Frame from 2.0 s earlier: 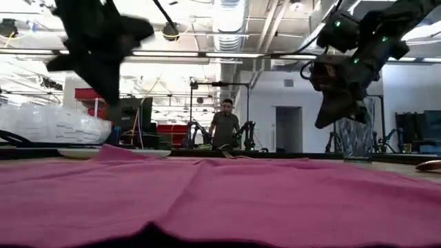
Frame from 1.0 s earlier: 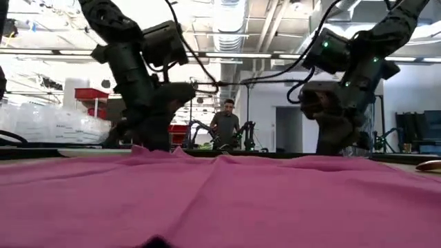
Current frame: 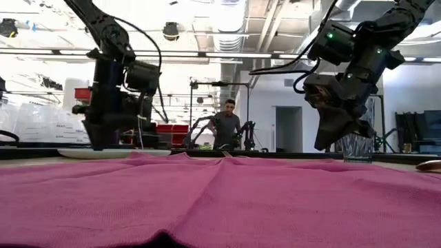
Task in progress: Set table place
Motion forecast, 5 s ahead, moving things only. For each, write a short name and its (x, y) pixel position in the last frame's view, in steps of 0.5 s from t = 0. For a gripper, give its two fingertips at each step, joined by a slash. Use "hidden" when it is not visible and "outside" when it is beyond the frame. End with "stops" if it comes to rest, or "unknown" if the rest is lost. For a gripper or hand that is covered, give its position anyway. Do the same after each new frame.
left gripper: (96, 150)/(101, 149) (76, 150)/(80, 149) (97, 135)/(101, 134) (129, 117)/(133, 116) (144, 129)/(148, 127) (141, 159)/(147, 158) (179, 153)/(184, 152) (169, 148)/(173, 146) (162, 148)/(166, 147) stops
right gripper: (314, 147)/(320, 150) (313, 146)/(319, 149) (336, 154)/(343, 156) (365, 164)/(373, 166) (345, 143)/(350, 146) (342, 145)/(347, 147) (344, 147)/(349, 150) (353, 156)/(359, 159) (348, 152)/(361, 157) (354, 158)/(369, 162) (354, 161)/(365, 163)

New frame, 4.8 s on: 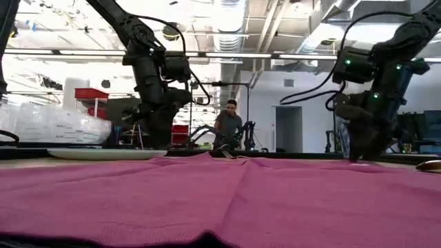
pink cloth napkin: (223, 200) (226, 199) (227, 198) (228, 198) (228, 198) (228, 198) (230, 196) (234, 192) (243, 176) (249, 163) (251, 152)
left gripper: (163, 150)/(167, 149) (164, 150)/(168, 149) (164, 150)/(168, 149) (164, 152)/(168, 151) (165, 155)/(169, 152) (169, 157)/(172, 154) (171, 159)/(175, 157) (170, 152)/(174, 150) (165, 130)/(168, 128) (157, 115)/(161, 114) (147, 100)/(150, 98)
right gripper: (352, 161)/(367, 163) (356, 162)/(362, 164) (361, 150)/(366, 152) (361, 148)/(365, 150) (360, 146)/(364, 148) (357, 145)/(361, 147) (354, 143)/(358, 146) (348, 139)/(352, 142) (336, 116)/(340, 118) (327, 95)/(330, 97) (330, 74)/(334, 77)

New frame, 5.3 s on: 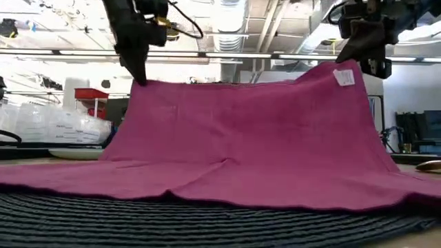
pink cloth napkin: (251, 143) (254, 137) (254, 134) (253, 134) (250, 137) (243, 149) (232, 172) (224, 183) stops
left gripper: (141, 85)/(145, 83) (126, 76)/(131, 74) (109, 73)/(113, 71) (90, 75)/(95, 73) (63, 87)/(68, 84) (27, 110)/(33, 106) (7, 115)/(15, 107) (14, 115)/(22, 105) (75, 109)/(93, 99) (99, 116)/(106, 111) (92, 133)/(97, 131)
right gripper: (336, 61)/(340, 63) (354, 35)/(360, 38) (375, 28)/(382, 31) (392, 32)/(401, 35) (407, 40)/(418, 44) (418, 54)/(429, 58) outside outside (349, 107)/(367, 127) (328, 110)/(337, 117) (340, 120)/(348, 123)

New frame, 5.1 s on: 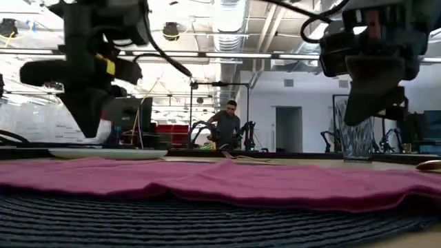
pink cloth napkin: (224, 183) (224, 183) (209, 184) (189, 190) (172, 197) (165, 198) (181, 200) (232, 198) (248, 196) stops
dark round woven placemat: (209, 205) (209, 205) (216, 206) (223, 207) (227, 208) (225, 208) (222, 207) (228, 205) (233, 204) stops
left gripper: (90, 137)/(94, 135) (94, 161)/(99, 160) (59, 168)/(66, 166) (111, 149)/(118, 147) (192, 128)/(197, 125) (118, 160)/(126, 158) (123, 176)/(134, 173) (214, 160)/(221, 156) (211, 147)/(216, 144) (180, 154)/(184, 151) (184, 157)/(190, 154)
right gripper: (345, 122)/(352, 125) (381, 145)/(391, 147) (367, 154)/(376, 156) (332, 129)/(341, 132) (319, 115)/(326, 117) (339, 163)/(349, 165) (295, 156)/(304, 158) (282, 143)/(287, 145) (307, 147)/(315, 153) (317, 151)/(330, 165) (316, 149)/(330, 165)

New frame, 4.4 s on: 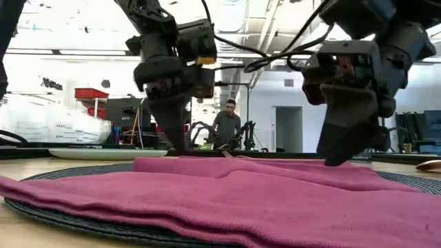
pink cloth napkin: (248, 196) (248, 196) (248, 196) (250, 194) (249, 181) (244, 150) (238, 119) (226, 111) (209, 118) (190, 127) (159, 142)
left gripper: (179, 153)/(183, 151) (183, 156)/(189, 153) (187, 160)/(194, 156) (188, 162)/(194, 159) (192, 145)/(197, 144) (202, 102)/(207, 101) (212, 59)/(216, 57) (203, 49)/(207, 47) (182, 61)/(186, 59) (155, 77)/(160, 75) (104, 105)/(111, 103)
right gripper: (318, 152)/(330, 165) (316, 149)/(330, 165) (315, 147)/(329, 165) (321, 149)/(335, 164) (327, 143)/(339, 157) (333, 126)/(342, 139) (339, 110)/(345, 122) (343, 100)/(348, 110) (347, 95)/(351, 101) (347, 93)/(353, 97) (337, 105)/(344, 111)

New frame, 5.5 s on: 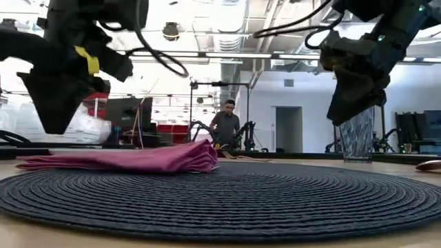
pink cloth napkin: (127, 158) (127, 158) (124, 158) (116, 157) (112, 157) (112, 157) (112, 157) (112, 157) (111, 157) (100, 158) (93, 158)
dark round woven placemat: (220, 200) (220, 200) (218, 199) (212, 197) (207, 195) (205, 194) (205, 194) (205, 194) (205, 194) (198, 196) (189, 194)
left gripper: (52, 134)/(62, 132) (132, 120)/(138, 118) (172, 108)/(177, 105) (153, 97)/(158, 94) (145, 98)/(151, 95) (154, 108)/(159, 105) (150, 107)/(155, 104) (127, 112)/(133, 109) (125, 114)/(130, 112) (129, 116)/(134, 113) (134, 114)/(140, 111)
right gripper: (327, 117)/(336, 125) (293, 118)/(300, 123) (257, 123)/(262, 127) (216, 134)/(221, 138) (197, 133)/(202, 137) (205, 133)/(209, 136) (203, 150)/(208, 153) (199, 145)/(203, 149) (196, 143)/(201, 147) (189, 145)/(193, 149) (176, 127)/(181, 131)

